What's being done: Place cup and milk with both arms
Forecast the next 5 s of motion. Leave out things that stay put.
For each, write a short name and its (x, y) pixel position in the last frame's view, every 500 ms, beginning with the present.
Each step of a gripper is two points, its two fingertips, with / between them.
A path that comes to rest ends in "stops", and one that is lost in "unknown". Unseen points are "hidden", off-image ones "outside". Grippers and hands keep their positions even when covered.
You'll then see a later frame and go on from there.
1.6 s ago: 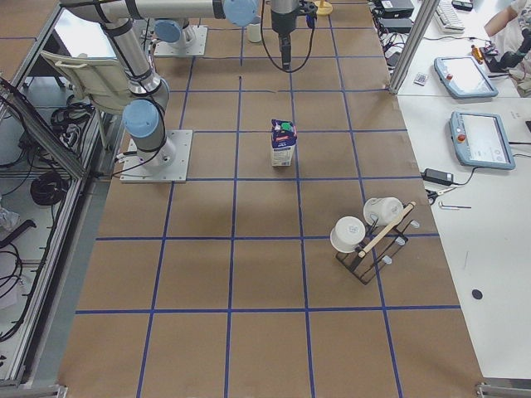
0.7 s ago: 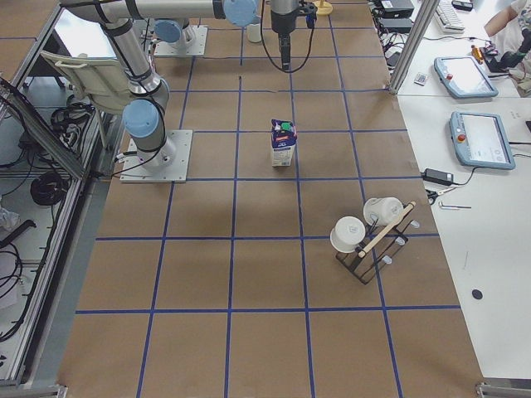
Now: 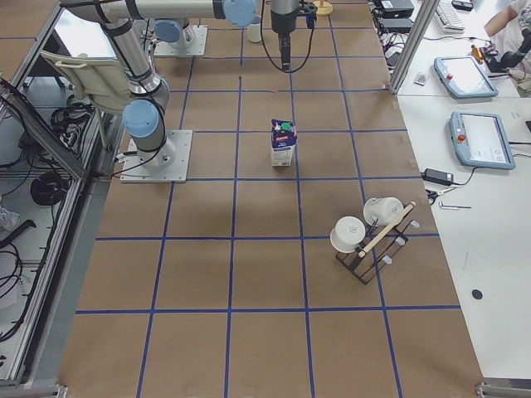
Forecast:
white mug: (255, 31) (255, 31) (255, 31) hidden hidden hidden (255, 31) (255, 31) (255, 31) (258, 29) (264, 25)
robot's left gripper: outside outside outside outside outside outside/(277, 10) (261, 11)/(265, 21) (252, 23)/(256, 32) (254, 28)/(255, 31) (256, 29)/(256, 29) (264, 24)/(264, 25)
robot's right gripper: (284, 54)/(286, 70) (285, 53)/(286, 70) (286, 54)/(287, 71) (287, 61)/(288, 78) (294, 86)/(296, 105) (294, 104)/(297, 123) (291, 116)/(295, 134) (286, 120)/(290, 138) (285, 121)/(287, 139) (285, 122)/(286, 138) (285, 127)/(286, 135)

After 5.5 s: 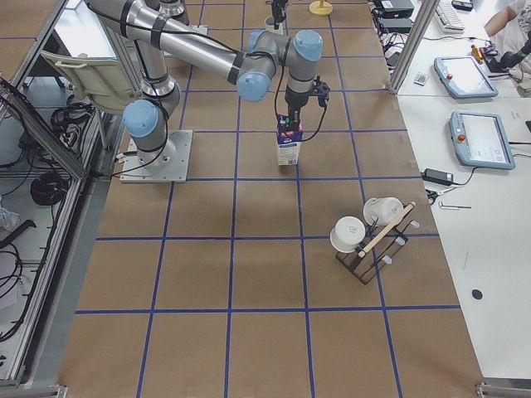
blue and white milk carton: (289, 141) (291, 139) (291, 139) (291, 139) (291, 139) (292, 139) (301, 130) (313, 119) (329, 102) (334, 95) (340, 89)
white mug: (274, 28) hidden hidden (330, 77) (331, 79) (333, 84) stops
robot's left gripper: (276, 29)/(276, 30) (284, 49)/(284, 49) (305, 62)/(305, 62) (330, 71)/(331, 71) (337, 80)/(337, 80) (336, 80)/(340, 82) (332, 64)/(347, 71) (312, 32)/(326, 41) (286, 15)/(295, 24) (271, 8)/(276, 17) outside/(273, 8)
robot's right gripper: (290, 124)/(290, 131) (293, 122)/(293, 130) (293, 123)/(293, 130) (293, 123)/(293, 130) (293, 123)/(293, 130) (294, 122)/(294, 129) (300, 117)/(301, 125) (315, 99)/(315, 105) (330, 84)/(331, 90) (341, 74)/(342, 80) (343, 73)/(344, 79)

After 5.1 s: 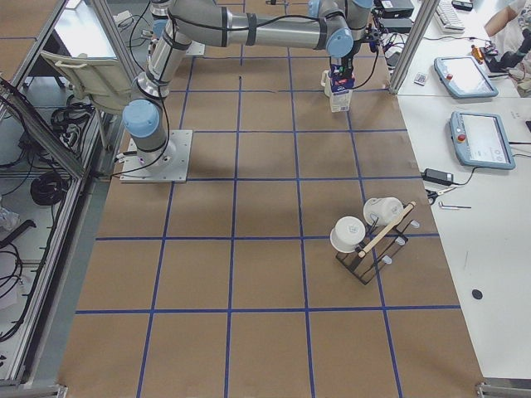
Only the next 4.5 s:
robot's right gripper: (343, 73)/(344, 80) (341, 73)/(342, 80) (341, 73)/(341, 80) (341, 72)/(341, 79) (341, 69)/(342, 80) (337, 53)/(338, 70) (318, 60)/(319, 77) (298, 66)/(297, 83) (287, 57)/(288, 73) (287, 55)/(288, 71)

